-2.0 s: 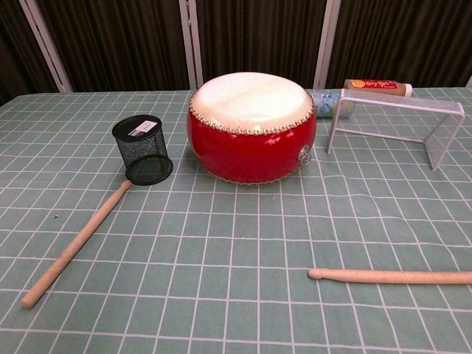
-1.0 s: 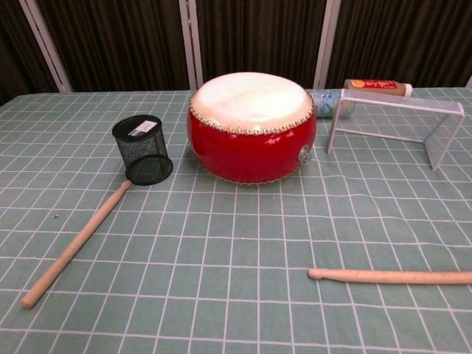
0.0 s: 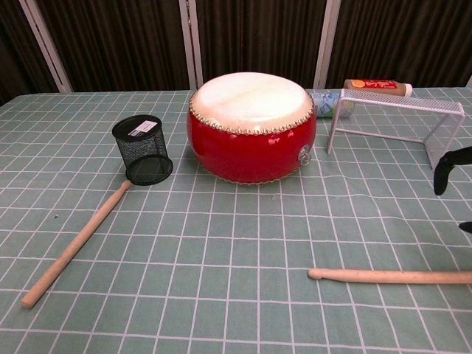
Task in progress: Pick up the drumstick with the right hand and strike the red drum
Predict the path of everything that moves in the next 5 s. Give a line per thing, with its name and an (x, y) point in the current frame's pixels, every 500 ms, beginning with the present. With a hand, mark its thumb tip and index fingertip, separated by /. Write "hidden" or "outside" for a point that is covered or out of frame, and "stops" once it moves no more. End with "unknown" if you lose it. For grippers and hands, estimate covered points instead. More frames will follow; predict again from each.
wooden drumstick: (398, 277) (398, 277) (398, 277) (398, 277) (398, 277) (398, 271) (401, 227) (425, 129) (428, 50) (392, 14) hidden
right robot hand: (460, 226)/(439, 192) (456, 256)/(437, 226) (459, 275)/(443, 248) (458, 283)/(444, 257) (457, 285)/(452, 267) (455, 279)/(453, 264) (454, 254)/(451, 238) outside outside (455, 22)/(471, 4) outside

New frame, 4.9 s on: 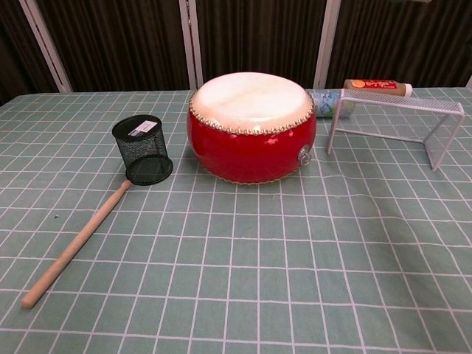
wooden drumstick: hidden (307, 80) hidden hidden (338, 72) (319, 48) (371, 77) (417, 163) (419, 205) (428, 227) (428, 227)
right robot hand: outside (347, 81)/(349, 65) (349, 31)/(351, 22) outside (383, 72)/(383, 53) (367, 52)/(371, 33) (416, 69)/(423, 49) outside (471, 206)/(471, 189) outside outside

